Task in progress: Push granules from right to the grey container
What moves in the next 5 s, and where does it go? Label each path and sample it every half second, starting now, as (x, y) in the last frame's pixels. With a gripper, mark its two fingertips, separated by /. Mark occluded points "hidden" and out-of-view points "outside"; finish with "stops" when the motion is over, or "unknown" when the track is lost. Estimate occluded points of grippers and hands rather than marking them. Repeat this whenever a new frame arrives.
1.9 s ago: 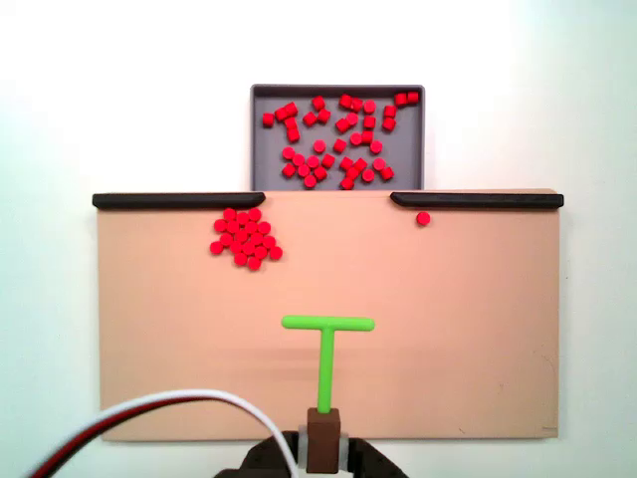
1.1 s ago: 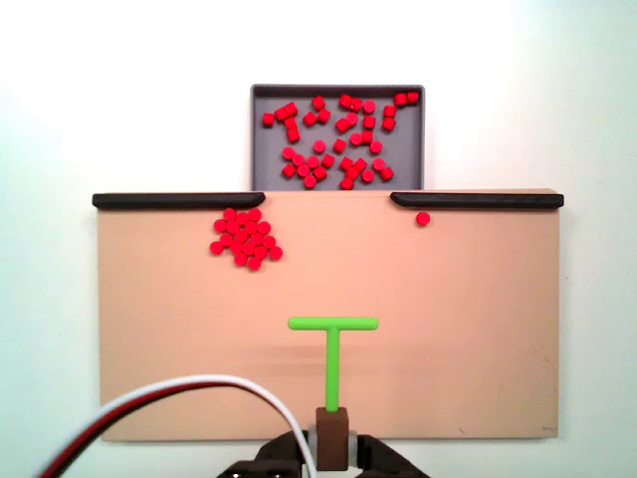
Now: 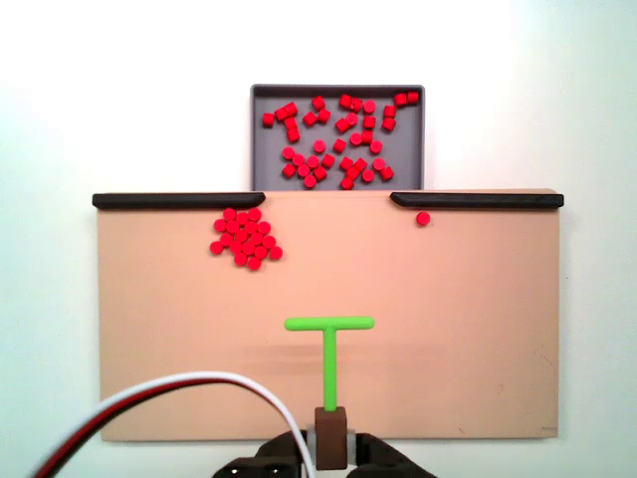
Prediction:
green T-shaped pusher with brown handle: (330, 385) (332, 384) (382, 388) (455, 385) (493, 362) (498, 328) (503, 294) (506, 273) (503, 265) (493, 264) (482, 263)
black robot gripper: (305, 436)/(356, 440) (308, 434)/(358, 438) (374, 446)/(424, 435) (474, 437)/(509, 403) (527, 406)/(549, 360) (532, 369)/(551, 323) (536, 332)/(553, 287) (540, 309)/(554, 264) (537, 300)/(551, 256) (525, 298)/(539, 254) (514, 296)/(527, 252)

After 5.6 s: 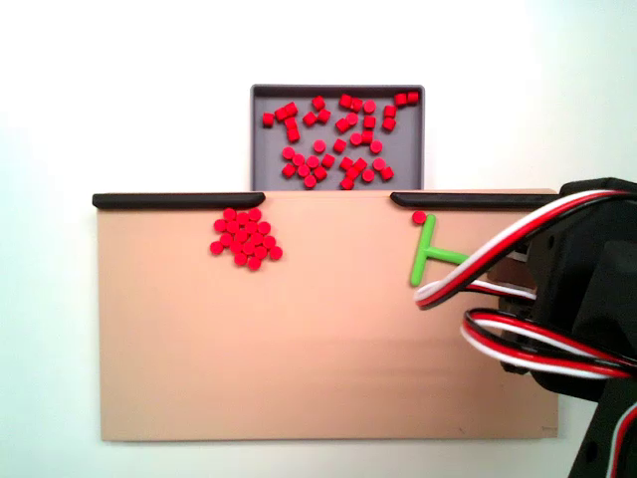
green T-shaped pusher with brown handle: (470, 262) (457, 257) (450, 256) (440, 254) (430, 253) (420, 250) (416, 246) (417, 241) (412, 233) (402, 223) (381, 224)
red cylindrical granule: (419, 217) (408, 215) (400, 214) (389, 212) (379, 210) (370, 207) (366, 206) (365, 205) (362, 203) (353, 194) (343, 182)
black robot gripper: (501, 293)/(514, 249) (492, 288)/(503, 245) (484, 285)/(495, 243) (475, 283)/(485, 241) (464, 280)/(475, 238) (454, 277)/(464, 235) (448, 275)/(460, 233) (445, 273)/(460, 231) (437, 268)/(455, 227) (418, 259)/(441, 220) (383, 266)/(415, 233)

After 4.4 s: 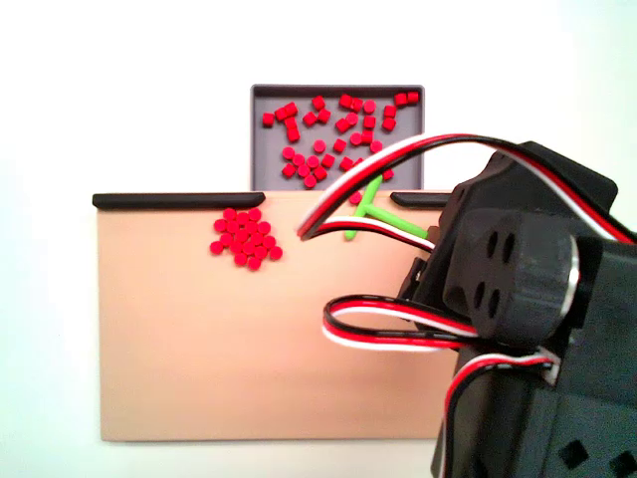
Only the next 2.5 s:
green T-shaped pusher with brown handle: (404, 225) (393, 213) (330, 269) (312, 394) (326, 415) (334, 427)
red cylindrical granule: (355, 197) (343, 182) stops
black robot gripper: (423, 261)/(444, 221) (398, 251)/(427, 215) (322, 324)/(368, 303) (295, 457)/(349, 450) outside outside

